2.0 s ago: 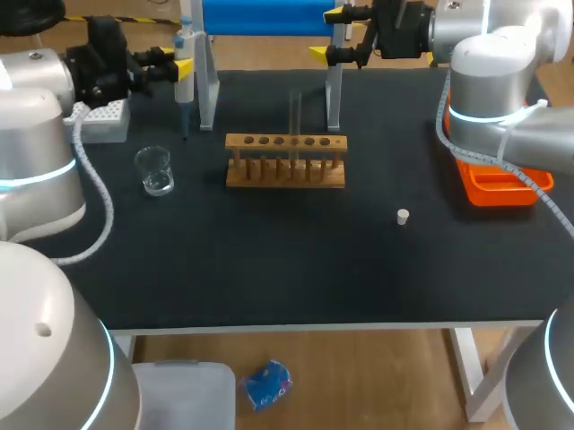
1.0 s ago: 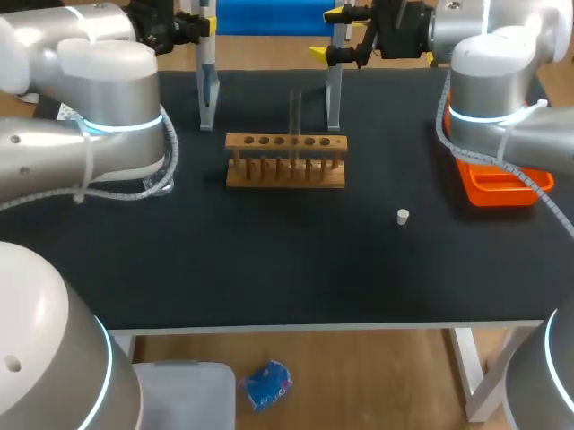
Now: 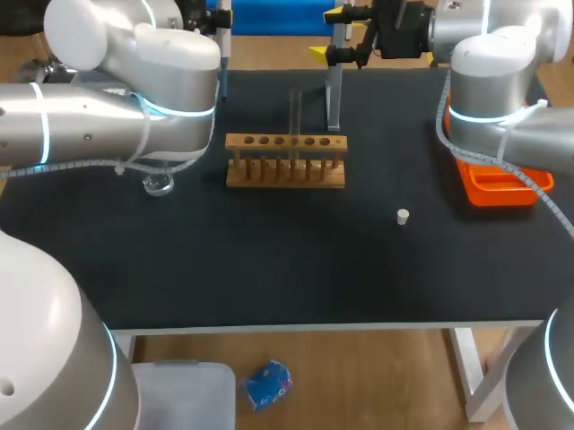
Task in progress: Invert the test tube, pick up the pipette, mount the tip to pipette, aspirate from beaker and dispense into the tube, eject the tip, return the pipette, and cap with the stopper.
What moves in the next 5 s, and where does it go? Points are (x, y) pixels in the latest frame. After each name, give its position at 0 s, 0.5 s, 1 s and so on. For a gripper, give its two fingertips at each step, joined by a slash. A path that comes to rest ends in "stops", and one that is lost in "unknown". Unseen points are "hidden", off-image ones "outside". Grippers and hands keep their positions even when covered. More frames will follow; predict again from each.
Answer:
robot's left gripper: (219, 13)/(229, 14) (218, 14)/(229, 15) (218, 14)/(228, 15) (219, 18)/(230, 18) (224, 19)/(235, 20) (221, 22)/(243, 23) (218, 12)/(256, 17) (223, 13)/(255, 33) (226, 62)/(246, 90) (235, 87)/(257, 113) (251, 86)/(273, 113)

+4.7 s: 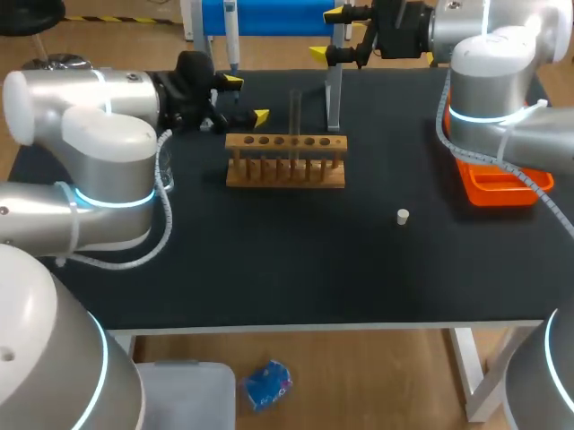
robot's right gripper: (308, 50)/(320, 20) (308, 50)/(320, 20) (308, 52)/(320, 21) (387, 105)/(397, 73) (473, 173)/(477, 136) (523, 211)/(521, 175) (518, 214)/(518, 178) (498, 220)/(498, 184) (447, 217)/(450, 184) (431, 230)/(434, 198) (411, 234)/(414, 202)

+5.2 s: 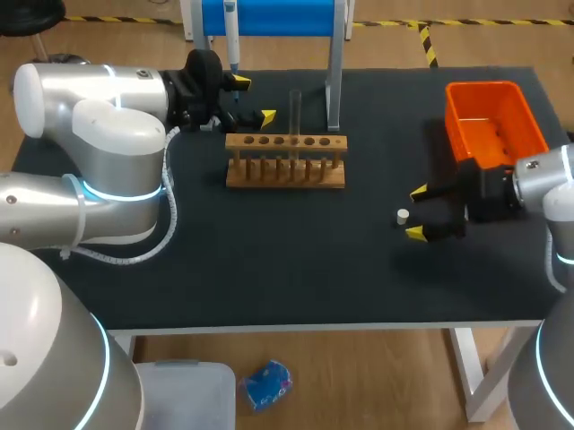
small white stopper: (403, 217) (403, 217) (403, 217) (403, 217) (402, 216) (401, 204) (394, 162) (391, 136) (385, 122) (347, 97) (303, 81)
robot's right gripper: (405, 233)/(409, 201) (398, 228)/(401, 206) (397, 226)/(400, 206) (395, 225)/(398, 208) (396, 218)/(397, 212) (397, 208)/(398, 203) (388, 164)/(389, 159) (384, 125)/(385, 119) (385, 125)/(386, 119) (339, 89)/(340, 83) (293, 78)/(293, 72)

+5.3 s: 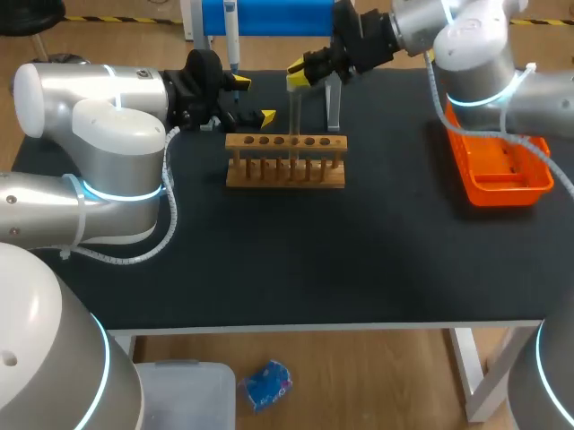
small white stopper: (291, 83) (293, 84) (295, 86) (297, 90) stops
robot's right gripper: (286, 81)/(286, 76) (288, 81)/(287, 76) (290, 85)/(290, 80) (293, 89)/(292, 84) (293, 91)/(292, 86) (293, 92)/(292, 87) (291, 94)/(290, 90) (292, 96)/(291, 92) (293, 100)/(292, 83) (296, 96)/(294, 68) (292, 84)/(291, 64)

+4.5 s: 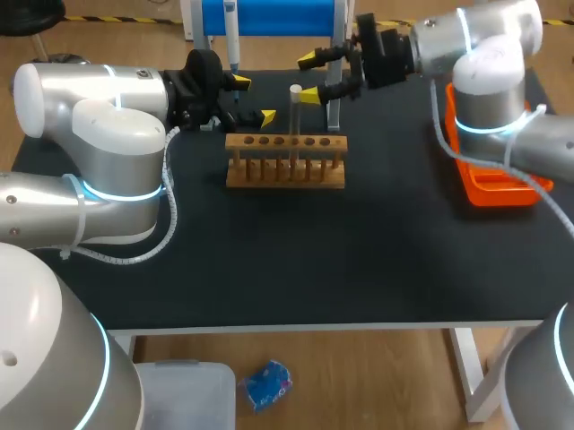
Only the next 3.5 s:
robot's right gripper: (296, 96)/(294, 68) (292, 84)/(291, 64) (287, 76)/(287, 75) (285, 78)/(285, 78) (284, 82)/(284, 82) (284, 85)/(284, 85) (285, 86)/(285, 86) (286, 74)/(286, 72)

